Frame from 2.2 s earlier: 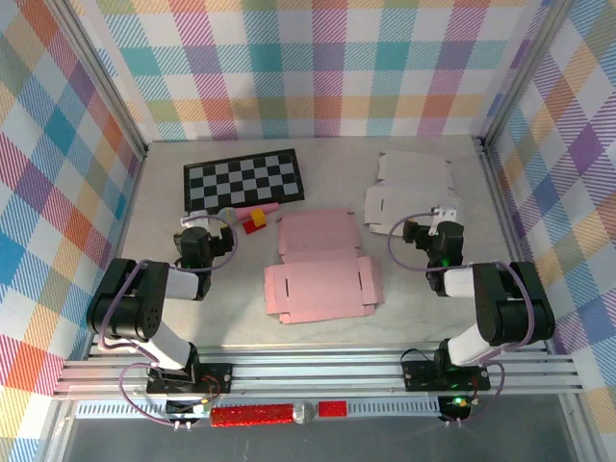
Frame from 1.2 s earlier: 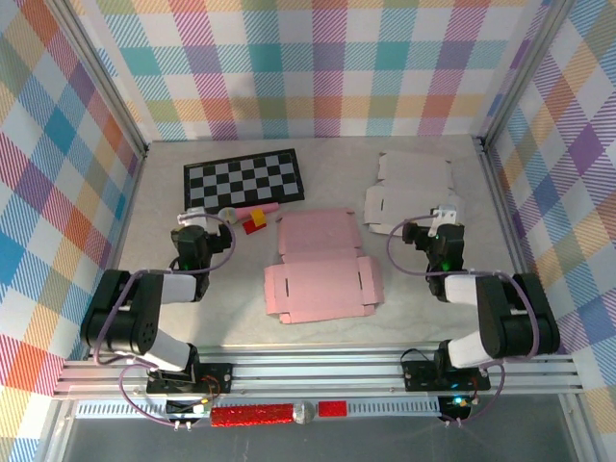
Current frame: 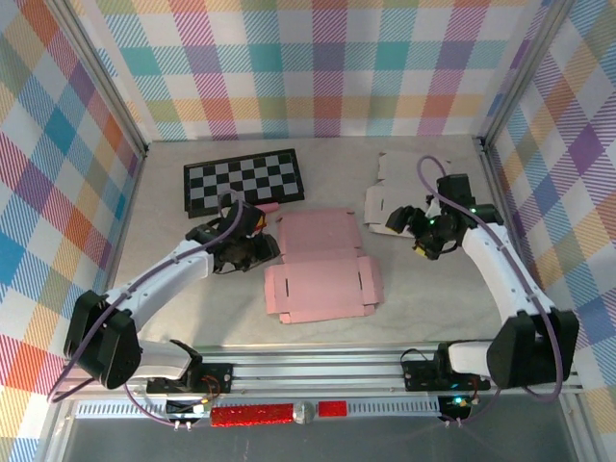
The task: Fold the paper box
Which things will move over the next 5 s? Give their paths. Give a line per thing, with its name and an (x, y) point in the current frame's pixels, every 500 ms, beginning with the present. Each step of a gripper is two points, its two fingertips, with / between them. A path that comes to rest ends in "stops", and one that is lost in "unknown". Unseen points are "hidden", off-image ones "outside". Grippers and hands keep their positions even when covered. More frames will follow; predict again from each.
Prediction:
pink paper box: (322, 269) (322, 269) (322, 269) (322, 269) (322, 269) (321, 268) (321, 267) (323, 266) (324, 267) (325, 268) (328, 250)
robot's left gripper: (258, 258)/(273, 252) (273, 274)/(281, 270) (264, 273)/(272, 268) (265, 274)/(273, 269) (263, 284)/(268, 282) (262, 286)/(266, 285) (262, 286)/(266, 285) (263, 285)/(267, 283) (265, 282)/(269, 281) (266, 282)/(269, 280) (253, 261)/(267, 255)
robot's right gripper: (390, 228)/(413, 246) (373, 246)/(391, 260) (366, 239)/(383, 252) (359, 233)/(374, 245) (363, 248)/(378, 259) (362, 254)/(377, 266) (364, 249)/(376, 263) (372, 244)/(380, 256) (371, 251)/(377, 262) (370, 266)/(374, 272) (368, 246)/(368, 246)

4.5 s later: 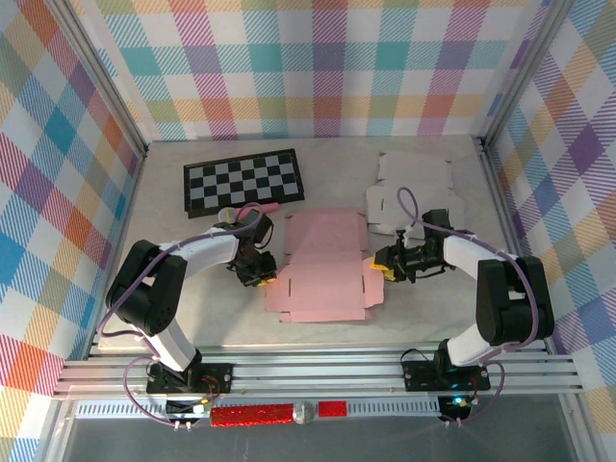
pink paper box: (325, 268) (328, 248) (331, 229) (334, 210) (337, 206) (337, 202) (327, 179) (314, 184) stops
robot's left gripper: (266, 282)/(269, 280) (253, 258)/(267, 252) (252, 236)/(273, 245) (278, 224)/(296, 247) (304, 226)/(321, 248) (309, 229)/(309, 229) (292, 201)/(292, 201) (282, 208)/(282, 208) (284, 213)/(284, 213) (287, 210)/(287, 210) (265, 200)/(287, 217)
robot's right gripper: (370, 266)/(374, 272) (368, 243)/(368, 244) (366, 194)/(366, 194) (365, 178)/(365, 178) (364, 177)/(365, 177) (366, 175)/(366, 175) (374, 152)/(383, 181) (336, 168)/(348, 196) (324, 155)/(333, 180) (325, 166)/(331, 180) (335, 168)/(336, 170)

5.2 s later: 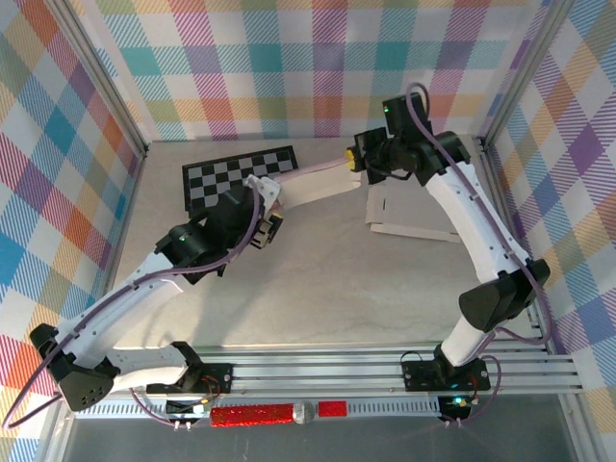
pink paper box: (312, 185) (311, 187) (312, 191) (312, 195) (317, 197) (316, 220) (316, 231) (316, 229) (315, 228) (314, 228) (314, 233)
robot's left gripper: (248, 201)/(273, 215) (246, 189)/(274, 203) (242, 184)/(270, 197) (265, 192)/(272, 196) (267, 193)/(267, 193) (265, 220)/(265, 220) (272, 229)/(272, 229) (272, 226)/(272, 226) (272, 227)/(272, 227) (271, 226)/(273, 227) (261, 209)/(280, 210)
robot's right gripper: (346, 158)/(347, 160) (349, 159)/(350, 160) (353, 160)/(353, 161) (351, 164)/(351, 166) (352, 153)/(355, 177) (372, 139)/(378, 173) (317, 170)/(328, 195) (312, 170)/(317, 182) (312, 174)/(315, 180) (313, 177)/(314, 178) (315, 190)/(315, 190)

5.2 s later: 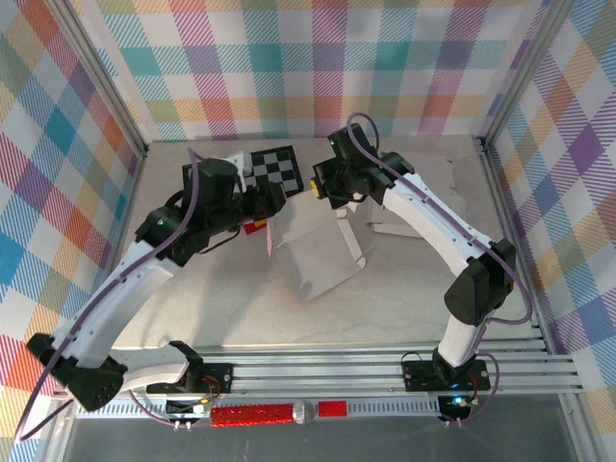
pink paper box: (315, 236) (316, 237) (318, 237) (320, 244) (320, 247) (317, 244) (314, 241) stops
robot's left gripper: (264, 199)/(281, 194) (276, 203)/(288, 194) (282, 207)/(292, 198) (256, 208)/(271, 198) (223, 241)/(236, 234) (232, 250)/(243, 245) (231, 257)/(240, 256) (234, 263)/(241, 263) (240, 270)/(248, 269) (256, 267)/(265, 268) (263, 261)/(272, 263)
robot's right gripper: (314, 187)/(314, 188) (316, 189)/(317, 190) (317, 189)/(317, 189) (320, 197)/(320, 198) (311, 204)/(311, 204) (295, 200)/(295, 200) (291, 211)/(291, 211) stops

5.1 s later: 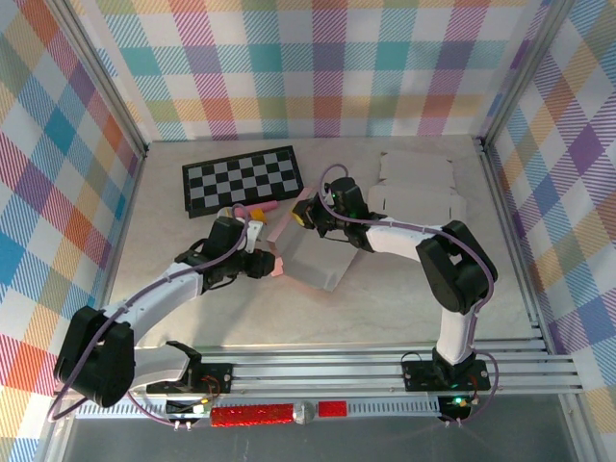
robot's left gripper: (263, 259)/(272, 261) (266, 256)/(274, 258) (268, 252)/(277, 254) (268, 247)/(275, 248) (273, 238)/(280, 239) (277, 245)/(285, 247) (280, 251)/(288, 252) (282, 252)/(289, 253) (281, 253)/(288, 254) (279, 252)/(286, 252) (280, 251)/(284, 250)
robot's right gripper: (292, 211)/(292, 212) (292, 209)/(292, 210) (293, 207)/(293, 208) (294, 204)/(294, 205) (300, 201)/(300, 201) (298, 199)/(298, 199) (300, 205)/(300, 205) (300, 201)/(300, 201) (300, 206)/(300, 207) stops

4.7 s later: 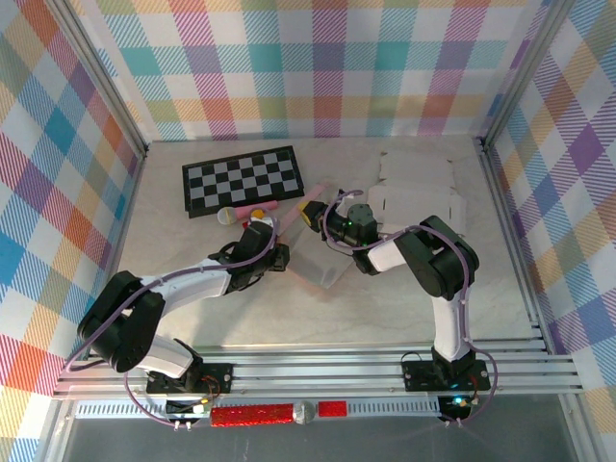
pink paper box: (320, 236) (320, 235) (321, 234) (324, 235) (326, 236) (329, 237) (335, 238) (340, 230) stops
robot's left gripper: (278, 252)/(285, 252) (282, 248)/(284, 248) (282, 247)/(282, 247) (276, 243)/(276, 243) (278, 226)/(278, 226) (281, 233)/(281, 233) (285, 235)/(285, 235) (291, 232)/(291, 232) stops
robot's right gripper: (299, 207)/(299, 207) (300, 205)/(301, 206) (301, 203)/(301, 205) (306, 188)/(315, 210) (347, 178)/(359, 199) (370, 184)/(378, 195) (383, 165)/(388, 172) (384, 180)/(387, 184) (380, 187)/(384, 191) (377, 188)/(380, 192) (369, 189)/(373, 193)

